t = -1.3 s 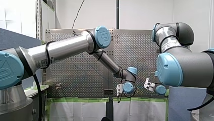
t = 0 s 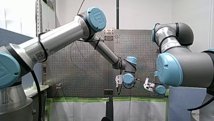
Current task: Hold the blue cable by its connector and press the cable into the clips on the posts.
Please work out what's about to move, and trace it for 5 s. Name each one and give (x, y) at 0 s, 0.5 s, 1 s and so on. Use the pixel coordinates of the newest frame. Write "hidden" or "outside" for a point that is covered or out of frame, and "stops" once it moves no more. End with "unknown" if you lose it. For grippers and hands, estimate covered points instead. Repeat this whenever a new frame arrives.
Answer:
robot's left gripper: (133, 79) (128, 76) (123, 72) (119, 69) (116, 64) (112, 58) (109, 53) (104, 52) stops
robot's right gripper: (151, 87) (150, 87) (150, 87) (150, 87) (150, 85) (150, 79) (149, 73) (148, 67) stops

